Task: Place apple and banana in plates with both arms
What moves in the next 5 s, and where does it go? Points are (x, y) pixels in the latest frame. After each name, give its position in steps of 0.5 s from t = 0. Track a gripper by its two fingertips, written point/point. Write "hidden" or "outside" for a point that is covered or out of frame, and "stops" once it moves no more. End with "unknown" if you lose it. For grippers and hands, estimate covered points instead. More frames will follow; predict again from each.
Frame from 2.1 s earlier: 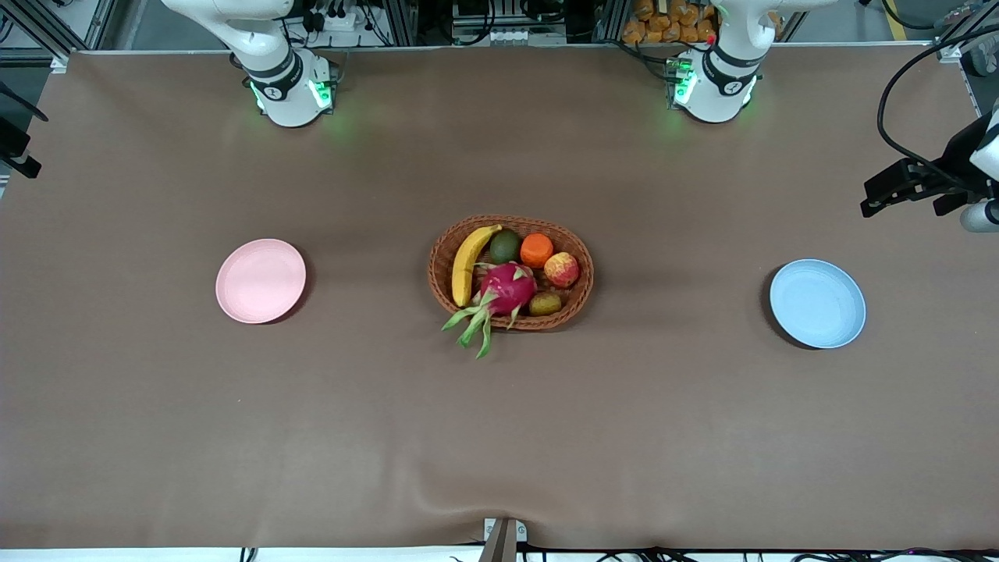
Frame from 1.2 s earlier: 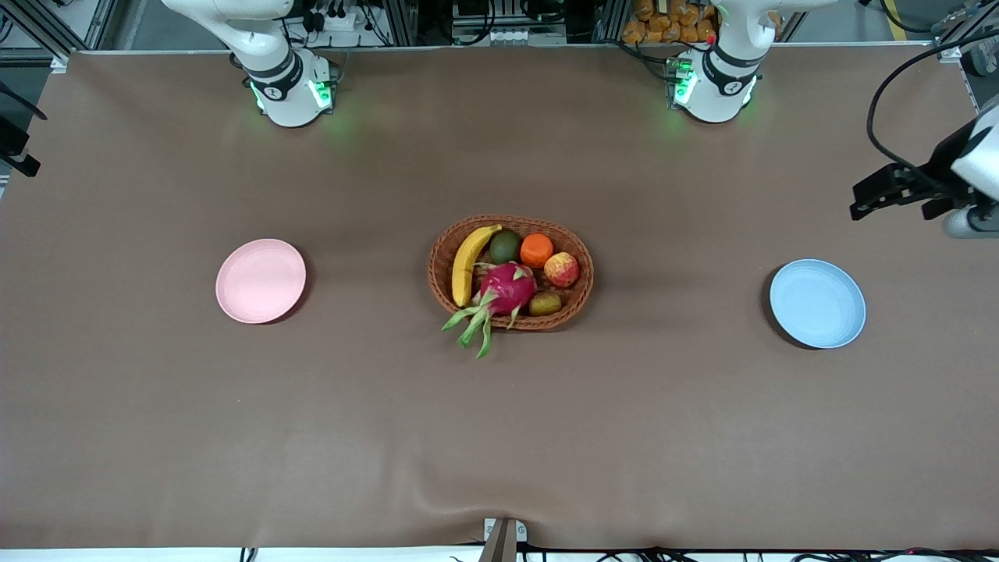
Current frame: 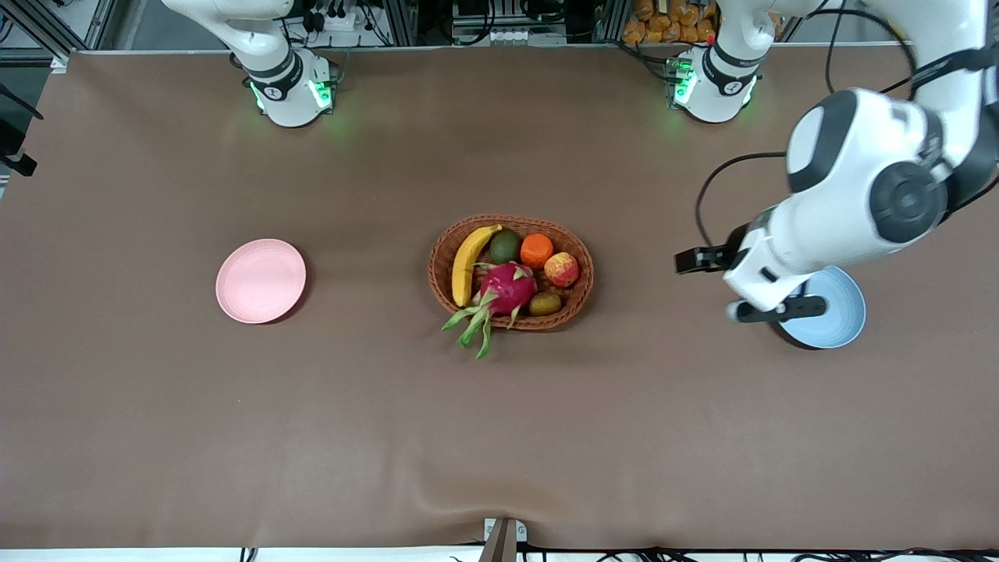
red apple: (562, 270) (562, 270) (562, 270) hidden hidden hidden hidden hidden hidden (576, 270) (663, 287)
robot's left gripper: (681, 269)/(732, 265) (614, 286)/(661, 276) (567, 291)/(609, 276) (545, 287)/(584, 271) (542, 286)/(580, 269) (543, 283)/(581, 267) (543, 282)/(581, 266) (546, 280)/(576, 267) (548, 281)/(573, 270) (563, 276)/(591, 264) (656, 296)/(688, 290)
robot's right gripper: outside/(30, 170) outside/(29, 171) outside/(32, 173) outside/(32, 173) outside/(33, 174) outside/(42, 183) outside/(47, 183) (8, 199)/(77, 199) (57, 214)/(121, 210) (139, 240)/(194, 229) (223, 268)/(275, 249)

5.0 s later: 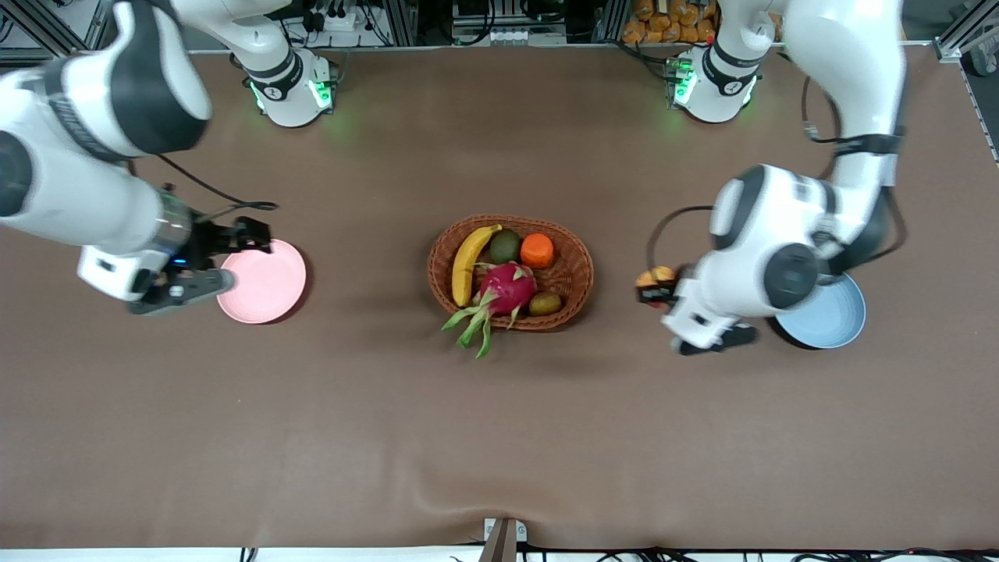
red apple: (656, 286) (751, 299) (817, 305) (831, 310) (823, 308) (822, 306) (815, 306) (808, 309) (800, 313) stops
robot's left gripper: (647, 294)/(679, 287) (743, 304)/(777, 305) (810, 305)/(844, 310) (824, 310)/(854, 316) (819, 308)/(849, 314) (815, 305)/(844, 312) (808, 305)/(850, 315) (821, 309)/(868, 322) (832, 314)/(885, 330) (831, 313)/(889, 330) (811, 278)/(877, 288)
robot's right gripper: (216, 266)/(268, 249) (295, 276)/(345, 257) (390, 257)/(437, 248) (440, 254)/(483, 245) (446, 233)/(479, 227) (442, 238)/(472, 236) (447, 246)/(475, 245) (466, 235)/(494, 233) (484, 216)/(510, 212) (483, 217)/(508, 212) (480, 221)/(503, 216)

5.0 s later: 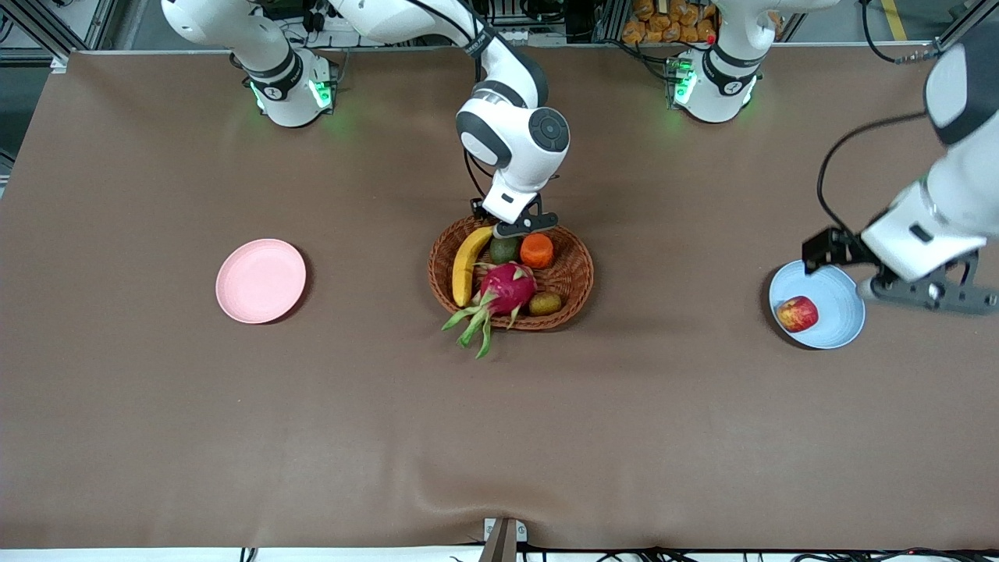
yellow banana: (467, 261) (467, 261) (465, 261) (465, 261) (465, 261) (464, 261) (467, 267) (470, 270) (460, 269) (398, 280) (318, 286)
robot's left gripper: (810, 271)/(876, 280) (843, 224)/(911, 226) (863, 176)/(930, 175) (870, 187)/(938, 186) (870, 189)/(938, 187) (870, 190)/(937, 187) (878, 190)/(945, 186) (875, 190)/(943, 186) (867, 192)/(934, 189) stops
robot's right gripper: (480, 221)/(503, 217) (474, 230)/(497, 225) (469, 236)/(489, 232) (470, 233)/(489, 229) (471, 228)/(488, 224) (471, 226)/(482, 224) (471, 229)/(479, 227) (471, 230)/(478, 228) (462, 225)/(470, 224) (419, 224)/(428, 222) (323, 226)/(333, 225)

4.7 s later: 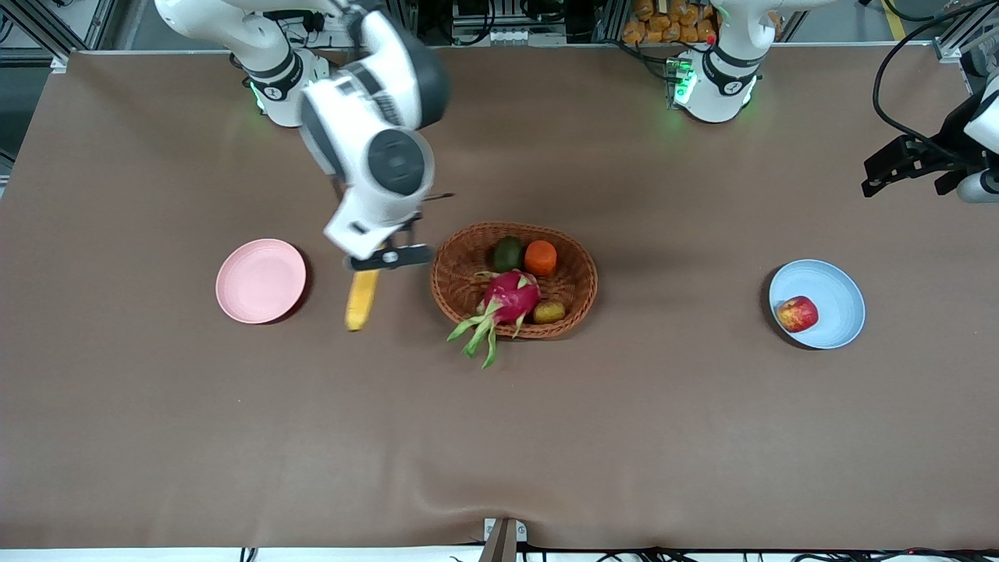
yellow banana: (364, 287) (276, 286) (254, 280) (260, 277) stops
robot's right gripper: (369, 225)/(379, 224) (279, 230)/(289, 229) (244, 233)/(252, 231) (250, 232)/(258, 230) (243, 233)/(266, 229) (198, 233)/(247, 224) (133, 230)/(194, 222) (69, 199)/(134, 194) (66, 181)/(132, 180) (62, 187)/(128, 187) (50, 201)/(116, 200)

